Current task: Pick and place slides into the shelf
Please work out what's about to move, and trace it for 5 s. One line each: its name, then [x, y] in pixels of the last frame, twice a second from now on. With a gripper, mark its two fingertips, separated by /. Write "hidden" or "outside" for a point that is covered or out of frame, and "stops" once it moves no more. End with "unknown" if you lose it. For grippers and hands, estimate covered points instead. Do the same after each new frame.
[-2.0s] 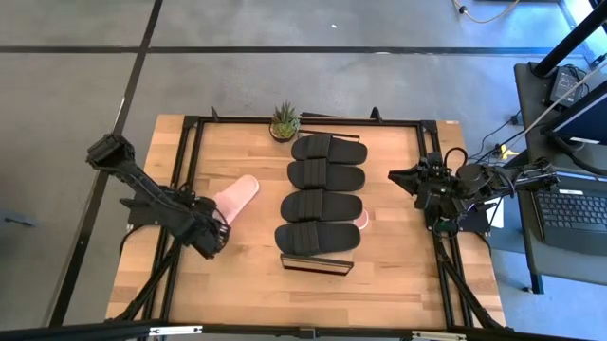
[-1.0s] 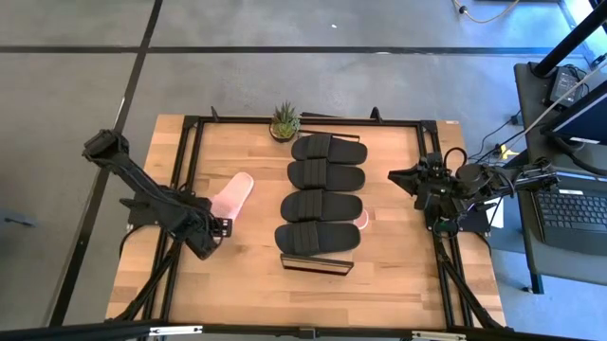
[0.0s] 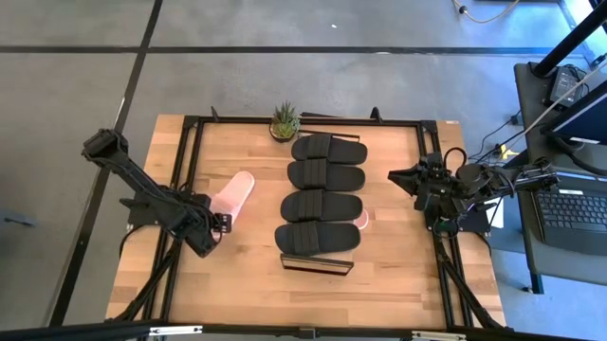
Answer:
pink slide: [230, 202] [231, 197] [232, 191] [234, 185] [236, 182] [236, 182] [236, 181] [237, 179] stops
robot's left gripper: [213, 220]/[223, 221] [215, 213]/[225, 213] [213, 207]/[223, 207] [218, 203]/[228, 200] [223, 196]/[232, 193] [226, 197]/[235, 194] [229, 200]/[238, 196] [229, 191]/[237, 189] stops

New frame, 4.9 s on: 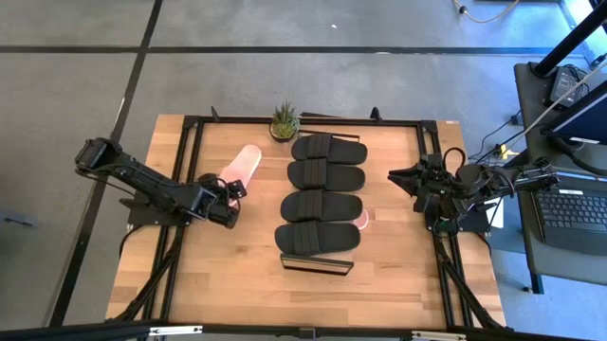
pink slide: [238, 175] [244, 178] [249, 181] [255, 184] [264, 177] [279, 171] [294, 174] [303, 179] [313, 179] [321, 179] [323, 179]
robot's left gripper: [231, 189]/[238, 187] [234, 188]/[235, 187] [243, 188]/[243, 188] [249, 192]/[249, 192] [253, 185]/[253, 185] [262, 180]/[262, 180] [275, 179]/[275, 179] [286, 182]/[286, 182] [298, 181]/[298, 181] [306, 183]/[306, 183] [306, 181]/[306, 182]

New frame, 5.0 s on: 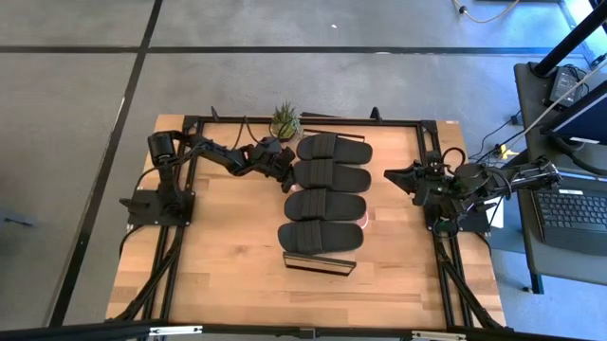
robot's left gripper: [306, 181]/[306, 182] [305, 179]/[307, 183] [305, 180]/[307, 185] [293, 176]/[296, 183] [274, 175]/[279, 183] [280, 171]/[285, 180] [281, 171]/[286, 179] [285, 170]/[291, 177] [287, 173]/[293, 180] [281, 174]/[287, 181] [266, 150]/[272, 157]

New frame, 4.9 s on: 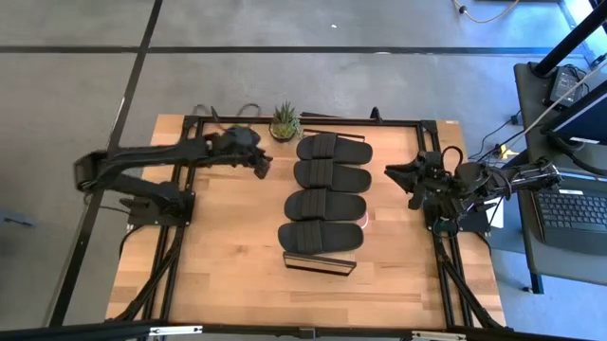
robot's left gripper: [266, 154]/[273, 161] [259, 150]/[261, 160] [244, 162]/[243, 173] [234, 166]/[234, 177] [232, 158]/[235, 167] stops
robot's right gripper: [385, 172]/[386, 169] [395, 151]/[397, 148] [405, 153]/[406, 150] [397, 159]/[399, 156] [403, 147]/[406, 145] [396, 149]/[399, 147] stops

